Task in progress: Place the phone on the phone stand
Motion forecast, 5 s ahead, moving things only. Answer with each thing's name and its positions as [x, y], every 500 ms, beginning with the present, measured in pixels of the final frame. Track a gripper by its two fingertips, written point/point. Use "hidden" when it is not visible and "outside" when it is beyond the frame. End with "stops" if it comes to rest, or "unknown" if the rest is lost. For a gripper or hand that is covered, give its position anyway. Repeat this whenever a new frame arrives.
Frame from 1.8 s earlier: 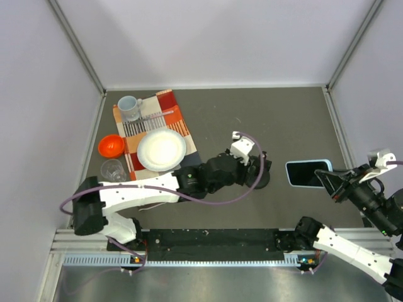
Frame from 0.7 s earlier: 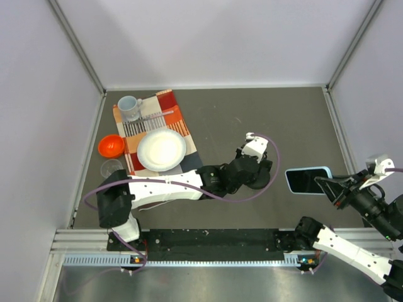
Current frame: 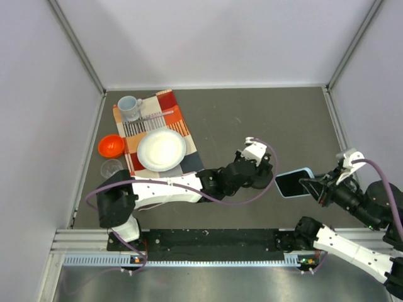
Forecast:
phone in light blue case: [295, 183] [284, 185] [260, 197] [245, 196] [235, 186] [230, 181] [229, 180] [231, 179] [235, 176] [239, 173] [237, 169]
black phone stand: [261, 174] [252, 177] [250, 177] [246, 178] [244, 181] [243, 182] [243, 184] [242, 184] [239, 181] [239, 179] [237, 178]
robot's left gripper: [253, 160]/[253, 160] [244, 165]/[244, 165] [242, 165]/[242, 165] [240, 166]/[240, 166] [236, 168]/[236, 168] [236, 168]/[236, 168] [235, 168]/[235, 168] [237, 169]/[237, 169] [233, 164]/[233, 164] [229, 159]/[229, 159] [229, 156]/[229, 156]
robot's right gripper: [303, 177]/[304, 177] [288, 180]/[290, 179] [267, 190]/[267, 189] [244, 194]/[244, 192] [234, 183]/[234, 182] [231, 181]/[230, 179] [230, 179]/[229, 178] [234, 178]/[233, 177] [238, 175]/[238, 173] [243, 168]/[244, 167] [246, 162]/[247, 162]

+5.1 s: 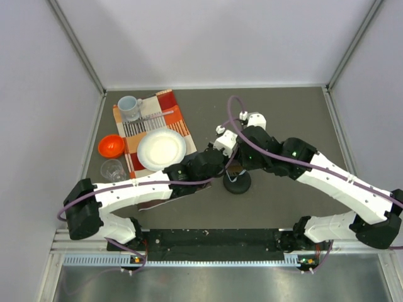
phone in light blue case: [236, 169] [234, 172] [237, 173] [238, 173] [239, 172] [239, 172] [239, 172] [240, 174] [235, 151] [226, 118] [229, 109]
black phone stand: [237, 177] [237, 180] [238, 181] [239, 182] [239, 182] [239, 182] [239, 182] [239, 183] [231, 163] [220, 134] [223, 124]
robot's left gripper: [228, 154]/[228, 154] [223, 160]/[223, 160] [191, 155]/[208, 162] [208, 160]/[222, 171] [226, 157]/[234, 172] [238, 157]/[238, 171] [245, 160]/[240, 171] [245, 165]/[243, 168] [247, 157]/[247, 159] [223, 106]/[224, 107] [236, 94]/[236, 95]
robot's right gripper: [244, 159]/[246, 159] [241, 164]/[242, 163] [242, 166]/[243, 166] [246, 177]/[257, 171] [251, 186]/[267, 180] [256, 190]/[271, 182] [256, 191]/[270, 182] stops

